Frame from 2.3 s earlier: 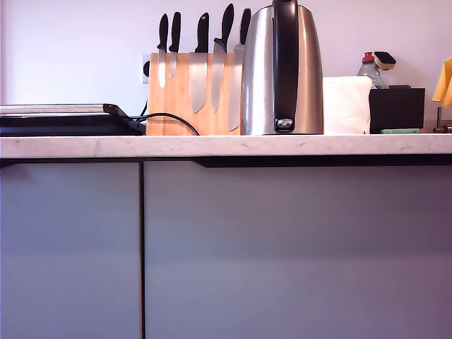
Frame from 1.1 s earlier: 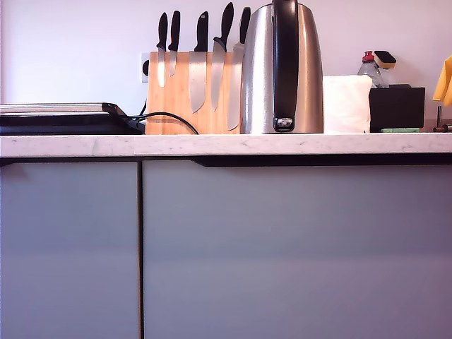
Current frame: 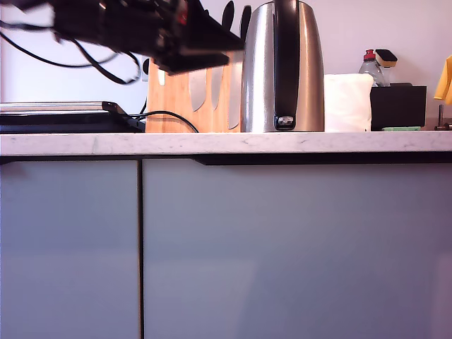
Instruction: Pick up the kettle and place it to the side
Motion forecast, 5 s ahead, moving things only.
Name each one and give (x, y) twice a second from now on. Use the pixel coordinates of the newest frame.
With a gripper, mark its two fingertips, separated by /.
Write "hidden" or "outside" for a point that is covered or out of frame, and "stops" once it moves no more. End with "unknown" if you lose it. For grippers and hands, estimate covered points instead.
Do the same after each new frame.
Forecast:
stainless steel kettle: (282, 69) (282, 69) (282, 69) (282, 69) (281, 69) (279, 68) (280, 67) (278, 65) (275, 62) (271, 60) (266, 57)
left gripper: (243, 45)/(228, 60) (269, 48)/(254, 61) (287, 54)/(277, 65) (292, 60)/(282, 67) (298, 66)/(287, 69) (297, 66)/(287, 69) (298, 66)/(287, 69) (297, 61)/(286, 64) (294, 56)/(283, 60) (291, 52)/(280, 56) (287, 49)/(276, 54)
right gripper: outside (295, 8)/(300, 11) outside outside (258, 14)/(272, 27) (252, 14)/(263, 28) (253, 13)/(264, 27) (250, 8)/(262, 23) (247, 5)/(259, 20) (243, 2)/(256, 16) (241, 0)/(254, 13)

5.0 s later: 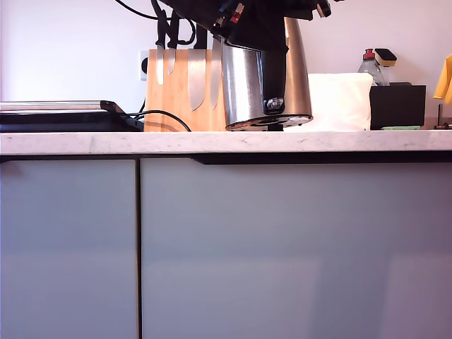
stainless steel kettle: (266, 57) (254, 57) (241, 56) (228, 55) (196, 64) (155, 66) (150, 67) (146, 68) (139, 69) (122, 71) (104, 74)
left gripper: (287, 49)/(276, 54) (274, 45)/(263, 50) (258, 40)/(247, 45) (242, 35)/(232, 40) (204, 44)/(194, 48) (162, 49)/(153, 54) (152, 48)/(144, 54) (142, 47)/(135, 55) (130, 50)/(124, 59) (110, 65)/(105, 79) (90, 81)/(86, 98)
right gripper: (241, 0)/(254, 13) (229, 0)/(242, 10) (215, 0)/(229, 7) (201, 0)/(215, 4) (162, 2)/(176, 12) (126, 6)/(139, 18) (123, 8)/(135, 20) (120, 10)/(131, 22) (120, 11)/(129, 23) (132, 10)/(140, 19) (145, 8)/(151, 16)

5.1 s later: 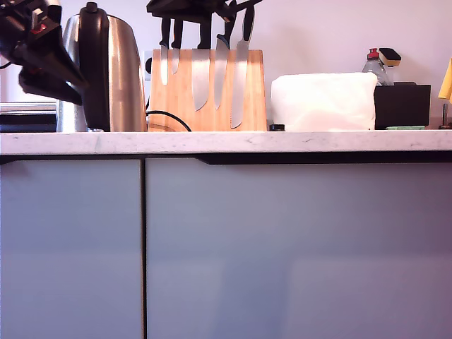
left gripper: (86, 84)/(82, 102) (85, 86)/(77, 106) (64, 77)/(57, 87) (56, 8)/(52, 11) (44, 4)/(40, 8) (30, 24)/(26, 28) (14, 49)/(10, 54) (11, 71)/(7, 77) outside outside outside
right gripper: (148, 8)/(153, 15) (144, 15)/(153, 24) (149, 29)/(156, 37) (171, 44)/(175, 49) (219, 27)/(222, 31) (298, 15)/(302, 18) (385, 4)/(389, 7) outside outside outside outside

